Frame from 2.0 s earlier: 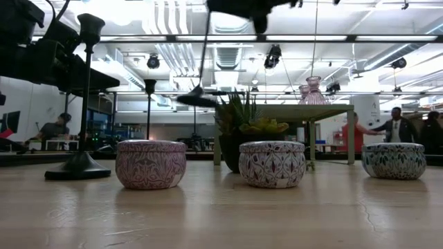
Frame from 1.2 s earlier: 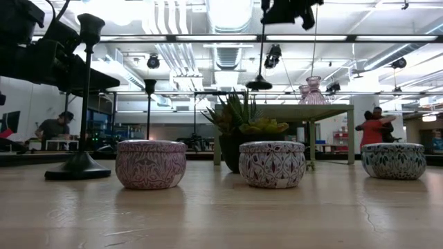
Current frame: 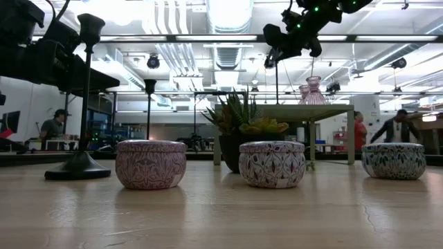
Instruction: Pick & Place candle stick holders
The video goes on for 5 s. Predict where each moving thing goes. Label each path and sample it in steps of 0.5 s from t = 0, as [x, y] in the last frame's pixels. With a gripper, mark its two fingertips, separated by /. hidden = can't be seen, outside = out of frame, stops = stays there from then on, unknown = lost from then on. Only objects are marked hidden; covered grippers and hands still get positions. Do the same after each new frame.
black candlestick holder: [84, 97] [84, 97] [84, 97] [84, 97] [84, 97] [84, 97] [84, 97] [84, 97] [84, 97] [94, 83] [136, 41]
robot's right gripper: [275, 59]/[275, 59] [276, 61]/[276, 61] [273, 59]/[278, 60] [273, 38]/[280, 41] [247, 12]/[252, 18] [185, 15]/[188, 25] [109, 41]/[117, 53] [81, 46]/[94, 61] [79, 51]/[88, 60] [87, 51]/[88, 51] outside

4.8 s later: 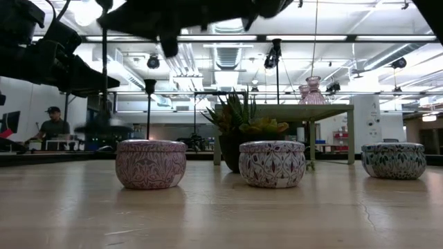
black candlestick holder: [105, 62] [182, 10] [234, 37] [286, 64] [290, 68] [287, 73] stops
robot's right gripper: [102, 21]/[102, 21] outside [260, 7]/[261, 7] [283, 46]/[283, 46] [286, 53]/[287, 53] [284, 60]/[284, 60] [279, 60]/[280, 60] [279, 60]/[279, 60] [279, 60]/[280, 60] [279, 61]/[281, 61] [276, 49]/[284, 52]

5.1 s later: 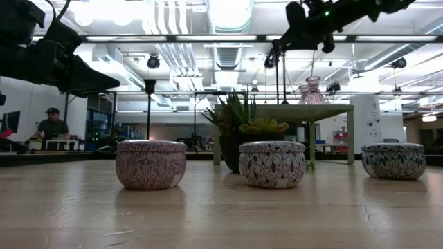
black candlestick holder: [148, 122] [148, 122] [148, 122] [148, 122] [148, 122] [148, 122] [148, 122] [148, 122] [148, 122] [150, 117] [183, 64]
robot's left gripper: [116, 82]/[115, 81] [116, 82]/[115, 81] [116, 82]/[115, 81] [116, 82]/[115, 81] [118, 73]/[117, 72] [120, 47]/[120, 46] [120, 103]/[129, 96] [140, 101]/[154, 98] [149, 99]/[160, 97] [157, 92]/[159, 91] [187, 37]/[189, 36]
robot's right gripper: [278, 44]/[286, 49] [289, 35]/[297, 41] [287, 24]/[291, 33] [291, 49]/[291, 49] [325, 58]/[325, 58] [349, 69]/[349, 69] [353, 84]/[353, 84] [355, 90]/[355, 91] stops

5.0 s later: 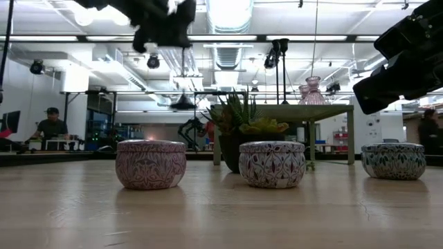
black candlestick holder: [183, 64] [206, 58] [229, 51] [251, 45] [254, 44] [262, 38] [275, 36] [290, 38] [294, 52] [294, 62] [293, 65]
robot's left gripper: [187, 37]/[189, 36] [208, 9]/[210, 8] [240, 9]/[241, 7] [252, 9]/[254, 7] [253, 9]/[255, 8] outside outside outside [291, 16]/[293, 14] [292, 24]/[294, 23] [289, 26]/[291, 25]

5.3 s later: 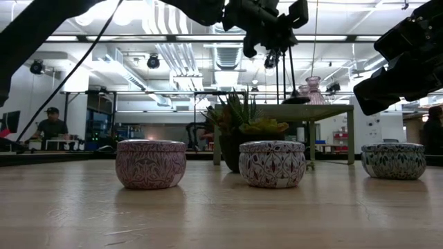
robot's left gripper: [289, 28]/[291, 27] [290, 33]/[293, 31] [287, 32]/[294, 29] [286, 34]/[297, 28] [284, 32]/[295, 27] [284, 32]/[295, 26] [280, 42]/[291, 37] [278, 33]/[289, 27] [285, 24]/[297, 15] [286, 23]/[299, 14] [291, 18]/[304, 8]

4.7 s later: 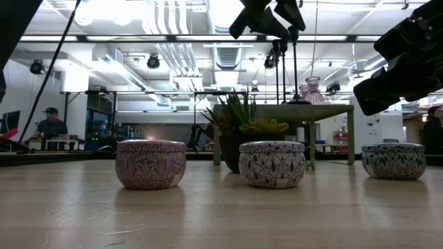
robot's left gripper: [289, 22]/[301, 12] [292, 18]/[305, 6] [293, 28]/[307, 16] [293, 54]/[307, 43] [292, 51]/[307, 39] [292, 49]/[306, 37] [290, 53]/[305, 42] [292, 53]/[306, 41] [292, 52]/[307, 41] [293, 51]/[308, 40] [309, 34]/[323, 17]

